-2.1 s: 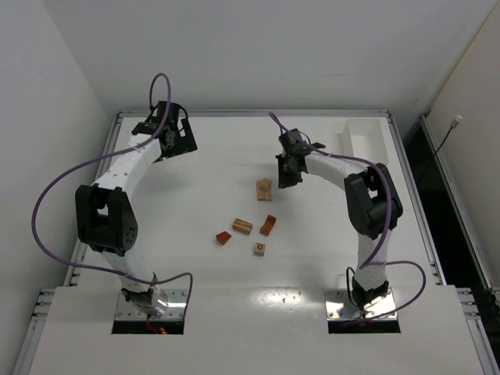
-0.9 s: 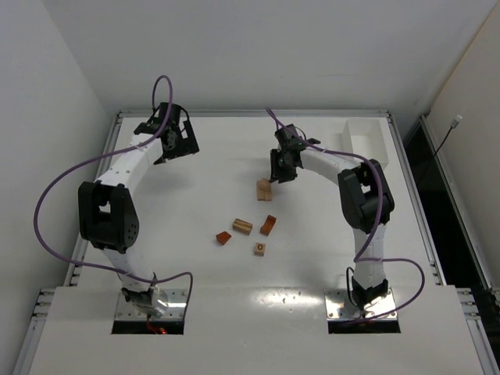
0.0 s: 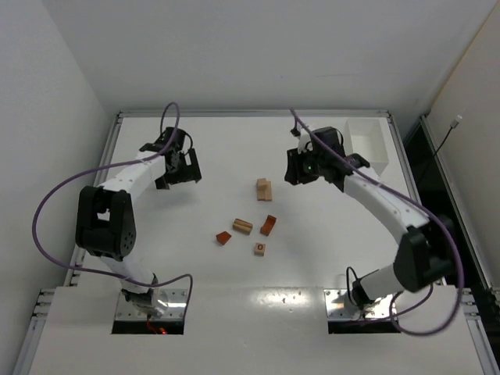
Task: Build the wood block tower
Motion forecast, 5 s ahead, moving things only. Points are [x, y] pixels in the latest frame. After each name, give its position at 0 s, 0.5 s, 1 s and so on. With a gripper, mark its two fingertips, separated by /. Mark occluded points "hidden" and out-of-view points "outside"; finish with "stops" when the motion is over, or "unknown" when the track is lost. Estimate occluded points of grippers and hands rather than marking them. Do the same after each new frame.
wooden letter cube: [259, 249] [259, 249] [259, 249] [259, 249] hidden hidden hidden hidden [274, 189] [268, 191] [265, 192]
robot's left gripper: [173, 187]/[197, 181] [172, 183]/[197, 178] [160, 183]/[186, 177] [160, 185]/[185, 179] [160, 184]/[186, 177] [162, 184]/[187, 177] [160, 184]/[185, 177] [163, 185]/[188, 178] [163, 183]/[188, 175] [164, 183]/[189, 176] [167, 181]/[191, 173]
robot's right gripper: [285, 179]/[291, 177] [265, 251]/[264, 236] [252, 251]/[253, 236] [251, 251]/[252, 236] [256, 255]/[256, 240] [257, 258]/[258, 244] [258, 251]/[258, 246] [264, 185]/[269, 183] [268, 187]/[273, 187] [262, 192]/[267, 193] [262, 191]/[267, 191]

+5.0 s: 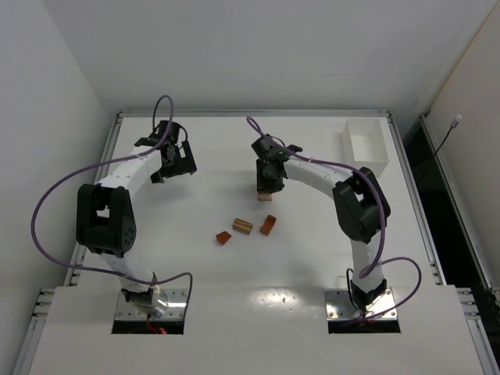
striped wooden block: [242, 227] [242, 227] [242, 227] [242, 227] [242, 227] [242, 227] [242, 227] [242, 227] hidden [245, 224] [259, 177]
robot's left gripper: [167, 181]/[191, 174] [167, 181]/[192, 174] [168, 180]/[192, 173] [168, 180]/[193, 173] [203, 184]/[224, 193] [238, 210]/[239, 228] [241, 212]/[237, 227] [248, 218]/[243, 230] [247, 227]/[244, 236] [248, 229]/[246, 234] [263, 175]/[267, 179]
robot's right gripper: [262, 192]/[267, 192] [261, 188]/[266, 188] [261, 189]/[266, 189] [255, 189]/[270, 188] [284, 175]/[303, 164] [327, 184]/[349, 170] [347, 184]/[371, 173] [352, 185]/[377, 176] [352, 186]/[376, 177] [351, 188]/[375, 179] [344, 189]/[367, 181]

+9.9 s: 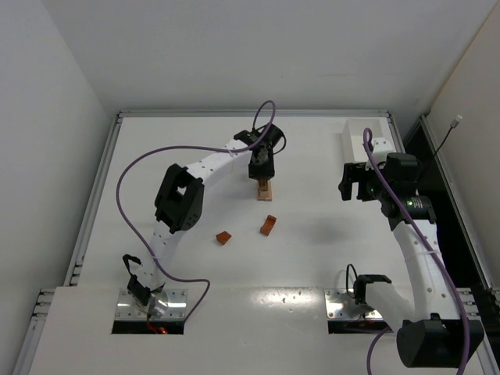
robot's left gripper: [262, 180]/[268, 179] [255, 184]/[273, 183] [257, 185]/[270, 184] [259, 187]/[269, 187] [260, 188]/[268, 188] [260, 187]/[276, 187] [259, 181]/[279, 181] [251, 151]/[279, 151] [172, 141]/[199, 134] [153, 158]/[180, 149] [155, 163]/[181, 154]
robot's right gripper: [340, 186]/[364, 183] [340, 186]/[364, 183] [341, 186]/[365, 183] [341, 187]/[365, 184] [341, 187]/[365, 184] [341, 187]/[365, 184] [340, 188]/[364, 185] [335, 190]/[357, 186] [289, 218]/[291, 206] [264, 238]/[265, 231] [262, 230]/[265, 223]

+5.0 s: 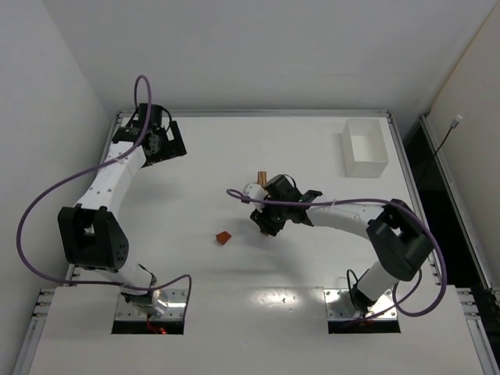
red-brown arch block: [268, 225] hidden hidden [248, 179] [264, 157] [268, 162] [260, 169] [257, 173] [259, 173] [266, 173] [282, 189]
robot's left gripper: [155, 163]/[181, 154] [156, 162]/[182, 154] [157, 162]/[183, 155] [179, 172]/[201, 174] [211, 173]/[226, 193] [233, 182]/[242, 204] [252, 175]/[262, 197] [258, 169]/[268, 185] [260, 171]/[263, 177] [265, 173]/[269, 180] [295, 193]/[298, 200]
robot's right gripper: [262, 231]/[265, 224] [261, 231]/[264, 225] [258, 228]/[258, 227] [246, 175]/[246, 175] [266, 152]/[266, 152] [271, 159]/[271, 160] [263, 166]/[263, 166] [260, 169]/[260, 169] [259, 170]/[259, 170] [274, 161]/[273, 162] [324, 142]/[343, 132]

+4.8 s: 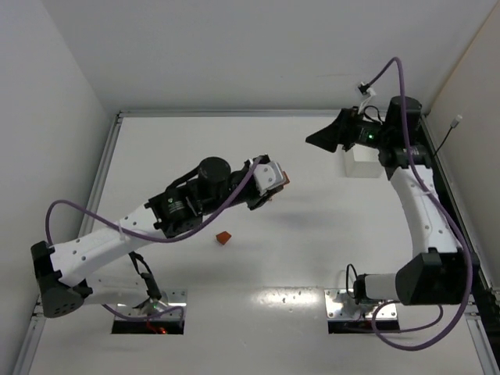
red-brown arch block: [282, 180] [283, 207] [283, 227] [278, 230] [274, 233] stops
robot's left gripper: [280, 181]/[283, 188] [300, 209]/[303, 214] [288, 223]/[291, 227] [279, 230]/[283, 234] [272, 224]/[286, 239] [267, 192]/[283, 209] [189, 136]/[217, 139] [154, 139]/[181, 134] [164, 141]/[189, 136] [168, 140]/[192, 135] [169, 139]/[193, 134]
robot's right gripper: [306, 140]/[315, 136] [348, 154]/[373, 146] [363, 163]/[390, 158] [360, 165]/[386, 160] [355, 164]/[381, 157] [343, 184]/[362, 162] [309, 201]/[300, 181] [285, 222]/[275, 213] [285, 233]/[276, 224] stops

